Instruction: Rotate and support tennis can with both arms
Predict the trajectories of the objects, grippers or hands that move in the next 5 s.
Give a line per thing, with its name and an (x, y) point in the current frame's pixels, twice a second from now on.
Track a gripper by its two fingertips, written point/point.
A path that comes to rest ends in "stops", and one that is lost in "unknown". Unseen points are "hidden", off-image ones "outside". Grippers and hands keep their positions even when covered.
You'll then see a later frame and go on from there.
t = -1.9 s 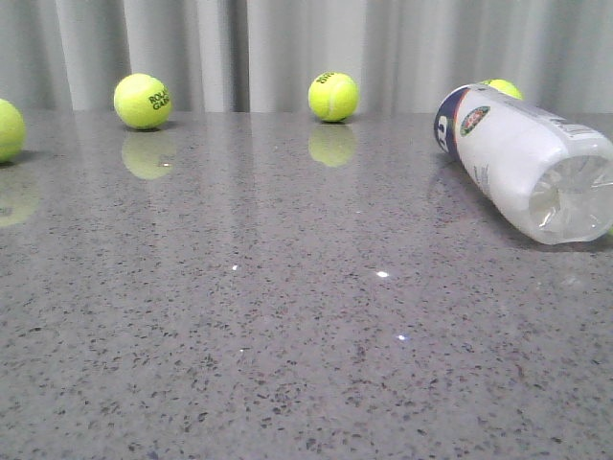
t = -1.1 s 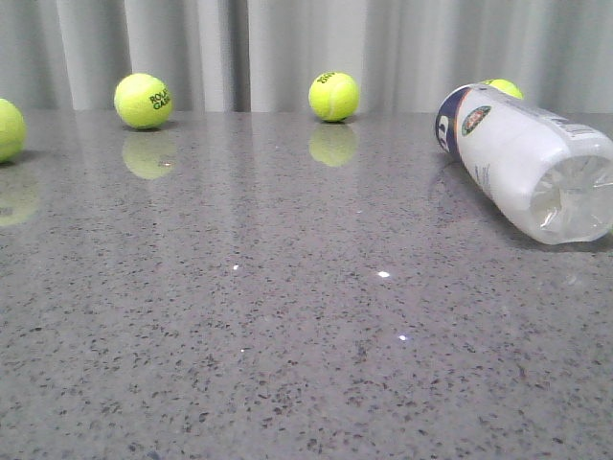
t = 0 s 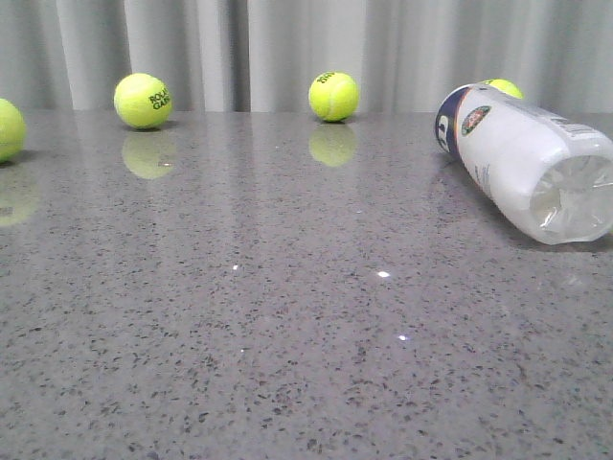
white and blue tennis can: (524, 160) (524, 160) (524, 160) (548, 161) (554, 149) (458, 46) (360, 130) (363, 150) (360, 153) (359, 155) (360, 158)
robot's right gripper: outside outside (529, 41)/(611, 54) (489, 124)/(560, 133) (497, 116)/(556, 122) (400, 22)/(426, 3) (323, 134)/(327, 99) (325, 155)/(327, 121) (326, 162)/(320, 127) (327, 171)/(318, 128) (327, 172)/(318, 129)

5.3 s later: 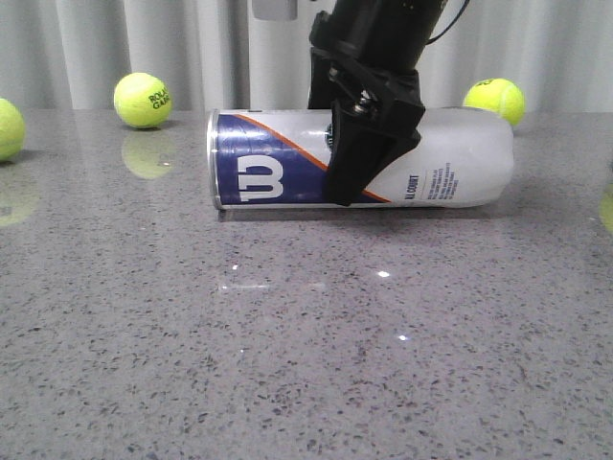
robot's right gripper: (329, 174)/(319, 131) (330, 154)/(320, 112) (332, 155)/(322, 113) (331, 145)/(321, 105) (329, 117)/(326, 81) outside outside outside outside outside outside

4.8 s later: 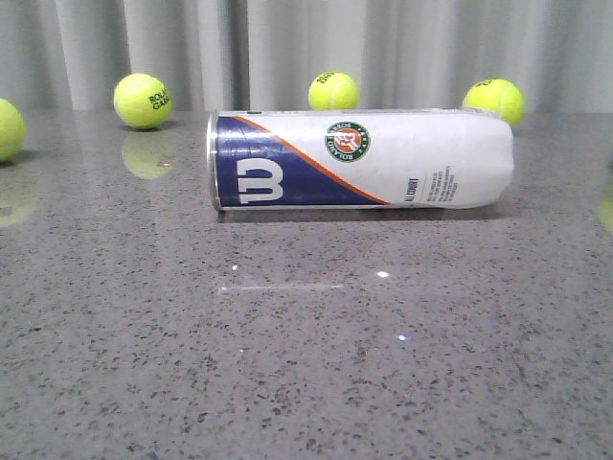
robot's left gripper: outside outside outside outside outside outside outside/(49, 10) (109, 143)/(144, 78) (166, 145)/(197, 80) (242, 168)/(271, 104) (263, 125)/(266, 117)

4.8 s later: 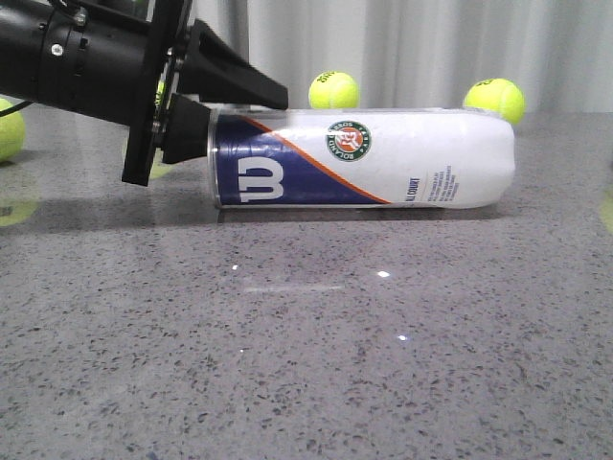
white and blue tennis can: (361, 158) (358, 130) (187, 24) (109, 64) (31, 104) (1, 132) (2, 153) (0, 161) (0, 161) (0, 157) (0, 153)
robot's left gripper: (254, 145)/(268, 112) (267, 82)/(268, 78) outside outside outside outside outside outside outside outside outside

